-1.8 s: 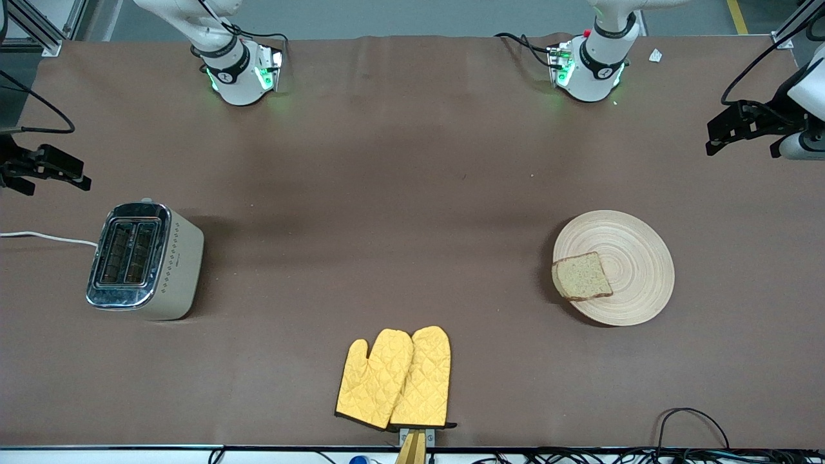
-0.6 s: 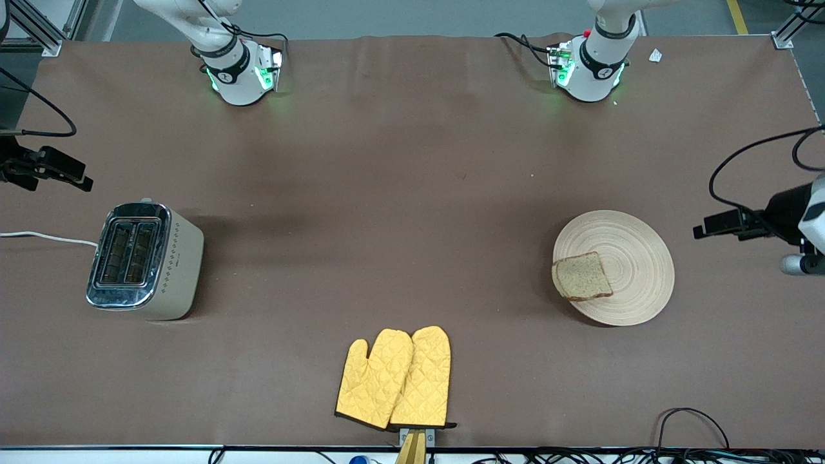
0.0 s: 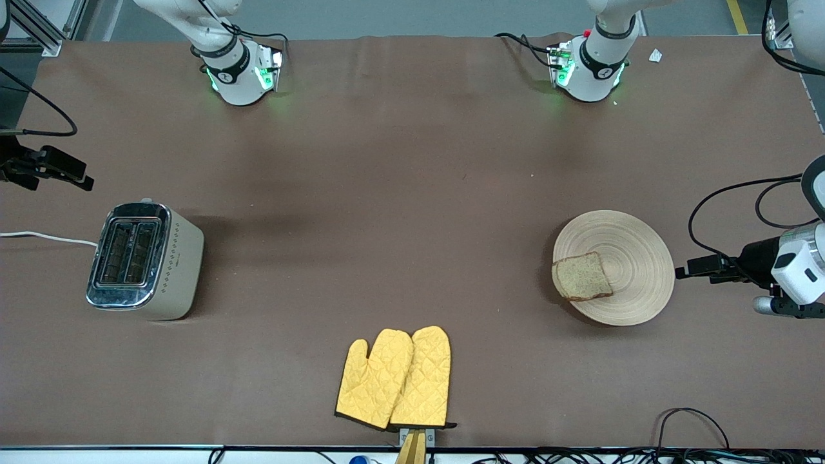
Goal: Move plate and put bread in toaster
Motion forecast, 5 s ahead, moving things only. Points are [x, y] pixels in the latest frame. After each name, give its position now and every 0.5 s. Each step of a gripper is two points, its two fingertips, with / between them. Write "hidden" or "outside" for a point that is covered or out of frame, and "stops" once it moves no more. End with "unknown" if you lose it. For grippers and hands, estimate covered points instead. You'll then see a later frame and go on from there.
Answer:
round wooden plate: [614, 268] [614, 268] [614, 268] [614, 268] [614, 268] [614, 268] [614, 268] [613, 268] [604, 267] [585, 264] [561, 261]
slice of bread: [581, 277] [581, 277] [581, 277] [581, 277] [581, 277] [581, 277] [581, 277] [580, 277] [569, 275] [548, 270] [522, 265]
robot's left gripper: [678, 274]/[710, 279] [680, 278]/[703, 283] [682, 277]/[697, 284] [671, 278]/[683, 285] [666, 276]/[673, 283] [666, 277]/[671, 280] [665, 274]/[668, 277] [665, 275]/[666, 276] [659, 276]/[660, 278] [649, 280]/[650, 282] [619, 277]/[619, 279]

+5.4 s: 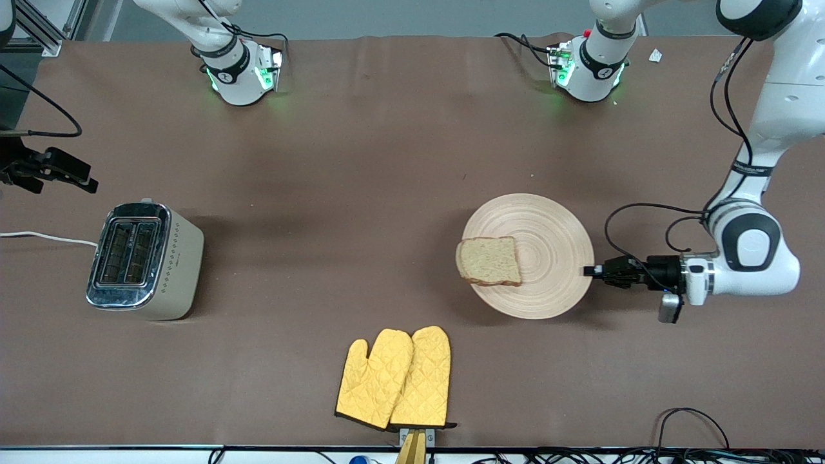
round wooden plate: [528, 256] [473, 256] [426, 246] [414, 246] [404, 246] stops
slice of bread: [489, 260] [436, 265] [390, 255] [379, 252] [369, 250] [369, 250] [369, 250] [369, 250] [369, 250] [369, 250] [327, 249]
robot's left gripper: [583, 271]/[584, 273] [529, 265]/[530, 266] [477, 254]/[479, 255] [457, 252]/[458, 254] [458, 265]/[467, 271] [517, 317]/[531, 319] [596, 303]/[616, 305] [629, 254]/[668, 254] [669, 204]/[721, 204] [696, 147]/[754, 145] [685, 141]/[743, 140]
robot's right gripper: [45, 190]/[96, 190] [126, 237]/[165, 237] [186, 265]/[222, 263] [253, 273]/[288, 272] [297, 266]/[330, 263] [323, 262]/[352, 257] [330, 261]/[350, 258] [333, 261]/[348, 259] [338, 260]/[348, 258] [343, 259]/[344, 258] [333, 246]/[334, 245]

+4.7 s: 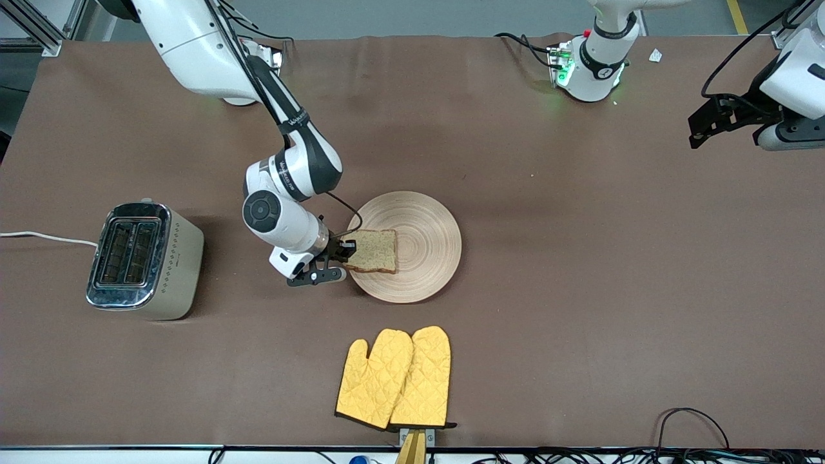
slice of bread: [369, 250] [309, 249] [249, 248] hidden [103, 235] [89, 240] [98, 241] [106, 242] [120, 245] hidden hidden
robot's left gripper: [694, 143]/[753, 141] [683, 141]/[741, 140] stops
robot's right gripper: [343, 258]/[345, 258] [306, 241]/[308, 241] [217, 233]/[218, 233] [145, 244]/[147, 244] [87, 241]/[89, 241] [74, 248]/[75, 248] [84, 251]/[86, 251] [92, 252]/[94, 252] [106, 255]/[107, 255] [112, 256]/[118, 256] [104, 259]/[150, 261]

